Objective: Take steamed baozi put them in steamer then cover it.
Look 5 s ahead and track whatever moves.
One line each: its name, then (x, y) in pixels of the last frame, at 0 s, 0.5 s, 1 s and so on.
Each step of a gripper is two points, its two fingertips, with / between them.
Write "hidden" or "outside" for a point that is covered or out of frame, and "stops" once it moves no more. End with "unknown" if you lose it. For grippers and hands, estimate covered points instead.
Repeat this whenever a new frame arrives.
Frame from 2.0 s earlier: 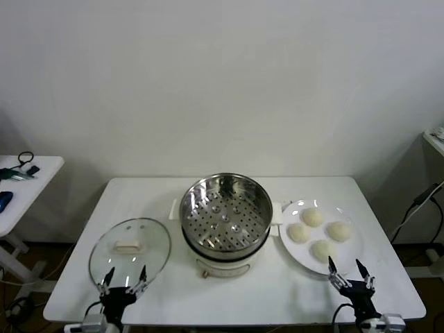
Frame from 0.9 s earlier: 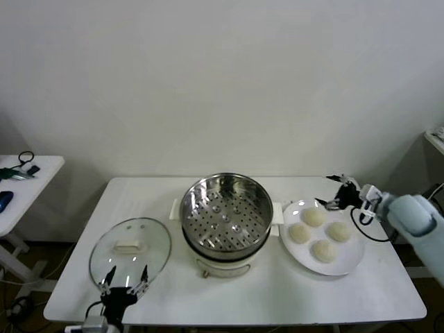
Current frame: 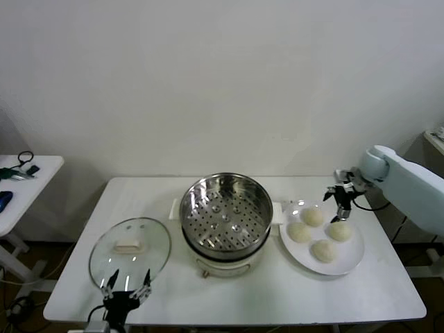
white baozi: (313, 217) (313, 217) (312, 217) (305, 192) (286, 185) (259, 191) (232, 197) (227, 198) stops
robot's right gripper: (324, 200)/(330, 222) (314, 204)/(318, 224) (312, 207)/(316, 225) (309, 192)/(314, 208) (258, 156)/(273, 170) (221, 181)/(241, 187) (218, 192)/(237, 195) (215, 187)/(240, 193) (264, 168)/(286, 186) (303, 195)/(314, 219) (301, 211)/(307, 234)

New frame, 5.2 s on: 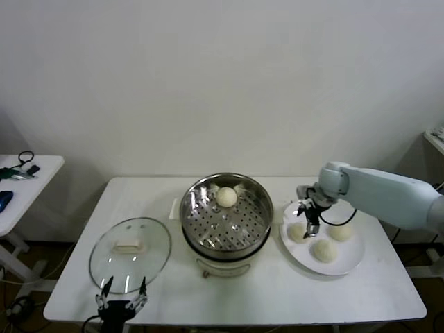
white baozi: (299, 232) (298, 232) (298, 212) (264, 173) (216, 194) (210, 204) (204, 214) stops
robot's right gripper: (299, 215)/(304, 238) (297, 222)/(300, 239) (294, 202)/(299, 218) (259, 164)/(265, 182) (212, 185)/(218, 203) (200, 202)/(207, 220) (199, 199)/(207, 222) (233, 182)/(243, 206) (308, 200)/(319, 225) (324, 227)/(332, 252) (322, 235)/(328, 260)

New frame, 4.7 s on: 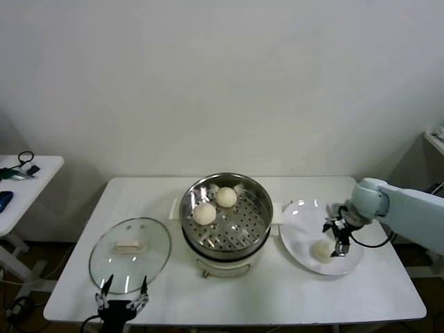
white baozi: (324, 250) (323, 250) (304, 238) (271, 218) (242, 208) (227, 237) stops
robot's right gripper: (324, 231)/(331, 256) (322, 238)/(327, 261) (321, 233)/(327, 252) (278, 174)/(293, 190) (228, 204)/(251, 212) (216, 231)/(238, 234) (210, 236)/(238, 239) (249, 191)/(275, 207) (324, 181)/(337, 205) (342, 209)/(350, 233) (339, 218)/(345, 240)

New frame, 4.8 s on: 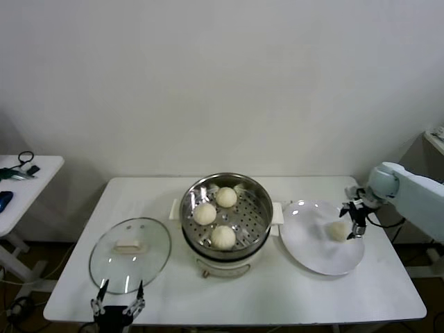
white baozi: (339, 231) (339, 228) (320, 224) (289, 219) (257, 213) (251, 215) stops
robot's left gripper: (107, 281)/(139, 281) (107, 280)/(140, 280) (108, 278)/(140, 278) (108, 276)/(141, 276) (105, 275)/(138, 275) (104, 275)/(137, 275) (101, 273)/(134, 273) (95, 263)/(129, 263) (92, 251)/(127, 251) (82, 238)/(118, 241) (73, 238)/(105, 246)
robot's right gripper: (341, 216)/(348, 238) (339, 220)/(344, 239) (325, 195)/(329, 213) (266, 176)/(272, 198) (250, 198)/(256, 220) (250, 203)/(255, 225) (246, 182)/(250, 208) (265, 130)/(253, 153) (312, 130)/(290, 145) (348, 199)/(322, 206) (357, 237)/(330, 238)

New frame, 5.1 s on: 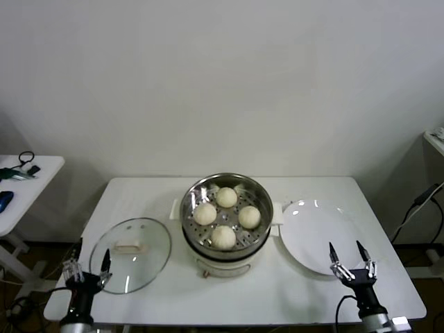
glass lid with white handle: (130, 255) (130, 255) (130, 255) (130, 255) (129, 254) (127, 246) (132, 220) (149, 198) (201, 197) (230, 202) (227, 207)
robot's left gripper: (78, 239)/(105, 249) (104, 246)/(114, 260) (114, 240)/(120, 254) (116, 228)/(123, 241) (121, 231)/(124, 237) (116, 228)/(117, 229) (94, 196)/(96, 197) (131, 173)/(132, 174) (194, 171)/(195, 173) (220, 176)/(220, 178) (222, 181)/(222, 183)
robot's right gripper: (357, 241)/(329, 242) (357, 247)/(330, 247) (361, 253)/(333, 252) (363, 255)/(335, 253) (362, 255)/(334, 253) (365, 252)/(336, 249) (367, 247)/(338, 245) (360, 247)/(332, 247) stops

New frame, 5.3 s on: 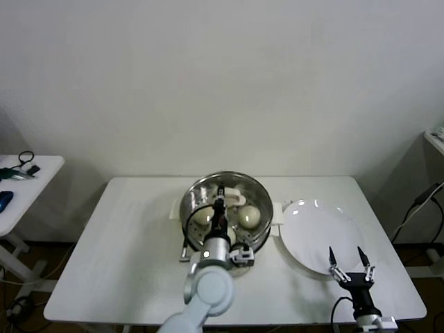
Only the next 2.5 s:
robot's left gripper: (220, 183)/(220, 185) (222, 186)/(222, 188) (219, 181)/(220, 192) (210, 182)/(217, 202) (172, 181)/(193, 200) (113, 211)/(143, 218)
robot's right gripper: (357, 247)/(329, 247) (358, 247)/(329, 247) (355, 247)/(327, 247) (352, 247)/(324, 248) (350, 245)/(322, 245) (349, 245)/(321, 244)

